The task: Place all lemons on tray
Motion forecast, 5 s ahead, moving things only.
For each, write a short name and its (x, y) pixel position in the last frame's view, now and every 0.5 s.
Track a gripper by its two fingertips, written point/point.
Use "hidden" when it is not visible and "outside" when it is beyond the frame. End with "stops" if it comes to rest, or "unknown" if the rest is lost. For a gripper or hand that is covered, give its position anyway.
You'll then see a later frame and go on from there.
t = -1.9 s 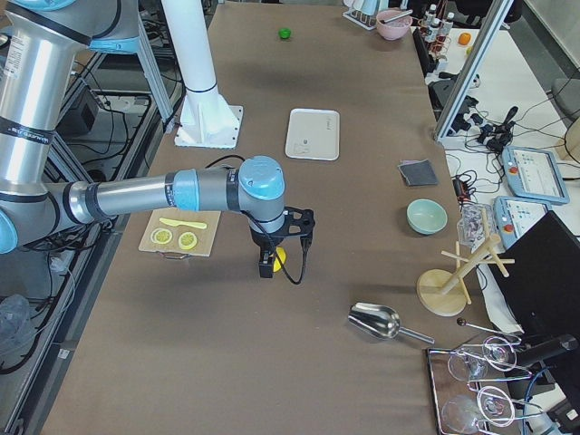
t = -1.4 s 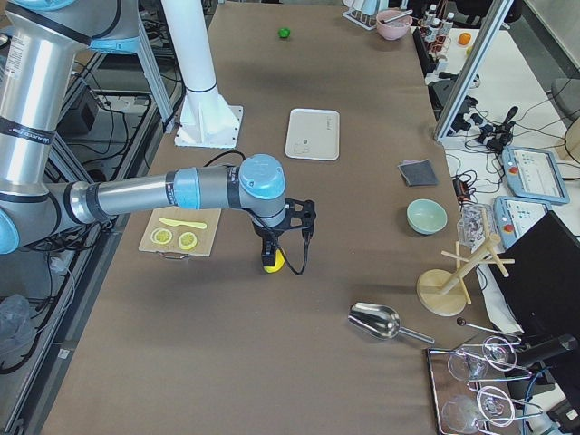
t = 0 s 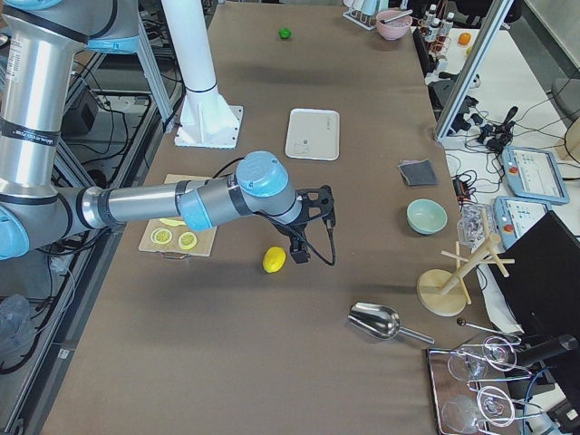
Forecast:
robot's left gripper: outside outside outside/(301, 1) (305, 1)/(301, 11) (295, 9)/(291, 17) (290, 18)/(286, 25) (288, 24)/(283, 31) (283, 29)/(279, 35) (284, 33)/(280, 38) (284, 37)/(281, 40) (286, 38)/(284, 40)
robot's right gripper: (302, 223)/(306, 254) (307, 231)/(307, 262) stops

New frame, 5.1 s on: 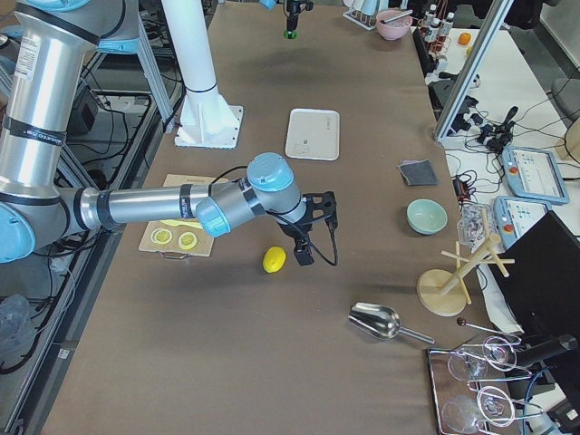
green lemon: (290, 34) (307, 52) (325, 70) (330, 88) (325, 108) (320, 126) stops
robot's left gripper: (288, 38)/(285, 40) (308, 46)/(306, 47) (333, 60)/(332, 60) (329, 95)/(329, 97) (323, 110)/(322, 114) (319, 106)/(317, 112) (321, 80)/(319, 86) (329, 60)/(326, 66) (331, 57)/(328, 63) (337, 42)/(333, 49) (338, 32)/(332, 40)
robot's right gripper: (309, 232)/(311, 261) (308, 233)/(310, 262) (305, 235)/(306, 265) (306, 234)/(307, 264) (307, 234)/(308, 264) (307, 233)/(308, 263) (307, 231)/(305, 260) (299, 226)/(302, 252) (301, 212)/(309, 234) (289, 221)/(307, 238) (266, 240)/(288, 253)

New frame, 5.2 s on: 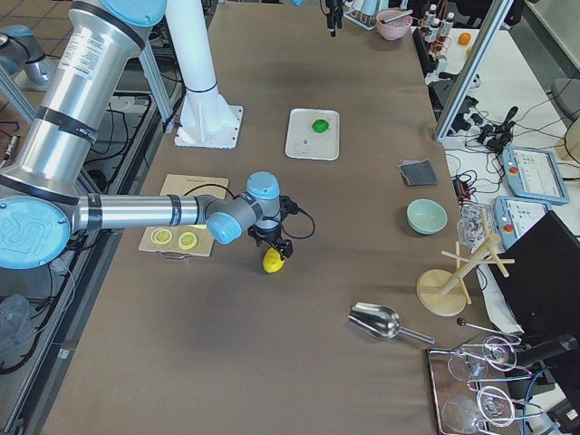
yellow lemon: (274, 259) (274, 259) (274, 259) (278, 248) (285, 224) (293, 184) (300, 144) (303, 133) stops
robot's left gripper: (338, 32)/(332, 39) (337, 32)/(331, 39) (335, 31)/(330, 39) (335, 31)/(330, 39) (335, 31)/(330, 39) (335, 32)/(330, 40) (335, 32)/(330, 40) (335, 32)/(330, 40) (334, 32)/(329, 39) (337, 26)/(332, 33) outside/(339, 3)
robot's right gripper: (262, 245)/(284, 257) (262, 250)/(283, 263) (261, 259)/(282, 271) (265, 258)/(279, 267) (276, 222)/(285, 234) (285, 169)/(288, 182) (290, 138)/(291, 149) (301, 126)/(301, 137) (310, 121)/(310, 137) (330, 132)/(332, 150) (336, 161)/(343, 182)

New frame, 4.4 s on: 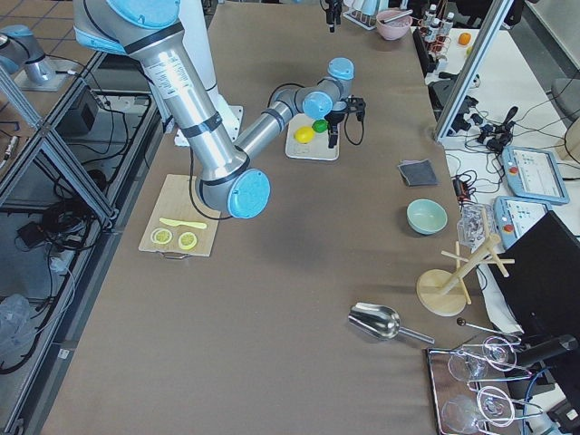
robot's left gripper: (335, 30)/(330, 37) (345, 3)/(338, 11) outside outside outside outside outside outside outside outside outside
robot's right gripper: (326, 127)/(326, 144) (336, 153)/(342, 173) (335, 207)/(345, 232) (315, 253)/(325, 283) (276, 288)/(278, 322) (279, 290)/(280, 323) (295, 279)/(294, 311) stops

